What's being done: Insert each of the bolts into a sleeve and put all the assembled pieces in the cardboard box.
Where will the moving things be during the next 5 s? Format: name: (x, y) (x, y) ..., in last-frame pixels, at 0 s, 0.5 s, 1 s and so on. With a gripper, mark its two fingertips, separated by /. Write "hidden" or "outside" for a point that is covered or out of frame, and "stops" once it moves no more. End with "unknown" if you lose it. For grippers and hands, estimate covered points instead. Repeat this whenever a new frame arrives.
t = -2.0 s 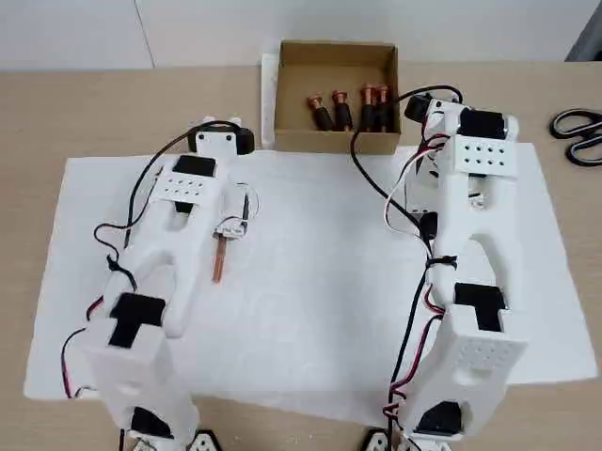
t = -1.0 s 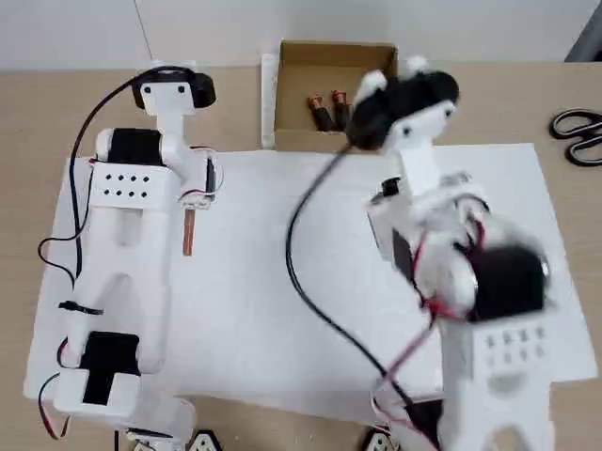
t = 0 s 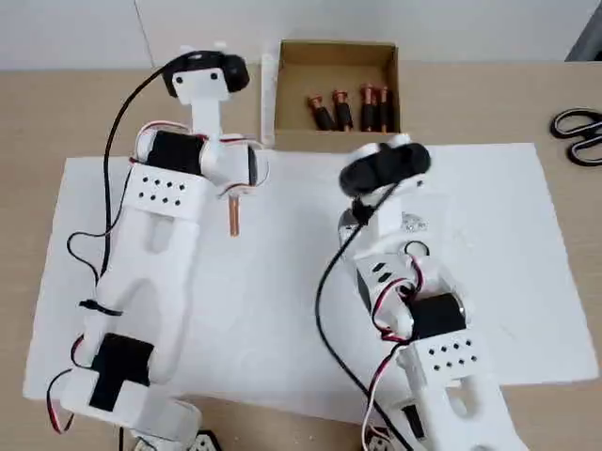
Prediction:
copper bolt: (233, 210) (202, 112) (198, 111) (225, 134) (251, 157) (256, 161) (261, 164) (263, 176) (264, 187) (265, 198) (266, 209)
black sleeve: (362, 210) (314, 227) hidden hidden hidden hidden hidden hidden hidden hidden hidden
left gripper: (227, 191)/(240, 191) (193, 107)/(212, 103) (188, 106)/(208, 102) (215, 129)/(234, 126) (242, 152)/(261, 150) (246, 156)/(265, 154) (251, 159)/(270, 158) (253, 171)/(272, 170) (255, 183)/(273, 182) (256, 195)/(274, 194) (257, 205)/(275, 205)
right gripper: (351, 210)/(372, 204) (303, 225)/(323, 217) (286, 203)/(305, 193) (277, 214)/(296, 203) (269, 225)/(287, 214) (267, 229)/(285, 218) (265, 232)/(283, 221) stops

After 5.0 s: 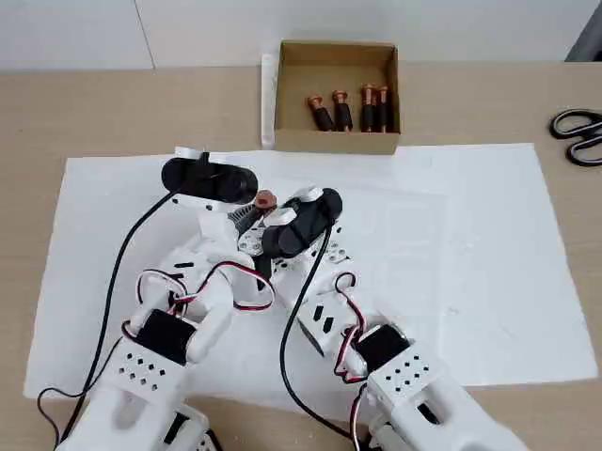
copper bolt: (266, 209) hidden (277, 224) hidden hidden hidden hidden (303, 105) stops
left gripper: (257, 205)/(275, 205) (254, 206)/(290, 210) (214, 195)/(269, 192) (182, 209)/(237, 197) (184, 215)/(238, 205) (184, 218)/(238, 207) (184, 216)/(238, 207) (183, 214)/(237, 207) (178, 225)/(233, 220) (173, 239)/(229, 237) (168, 250)/(224, 249)
right gripper: (263, 233)/(281, 222) (265, 232)/(283, 221) (270, 227)/(288, 216) (322, 158)/(340, 150) (298, 93)/(314, 87) (294, 104)/(311, 99) (303, 92)/(325, 86) (311, 80)/(340, 74) (353, 128)/(392, 121) (404, 191)/(454, 184) (442, 245)/(497, 238)

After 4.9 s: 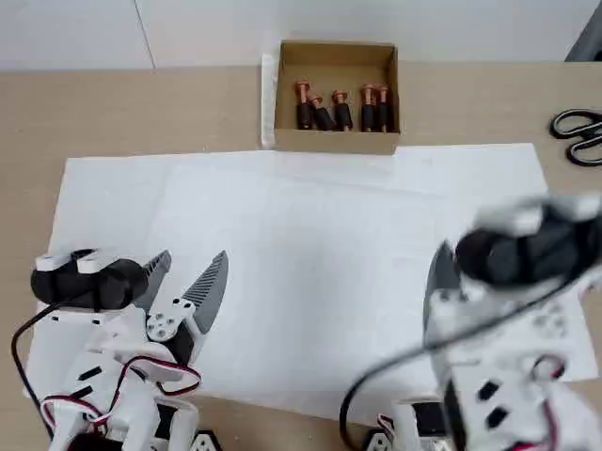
right gripper: (445, 241)/(503, 234) (430, 261)/(472, 256) (413, 275)/(442, 271) (400, 277)/(422, 274) (396, 279)/(417, 275) stops

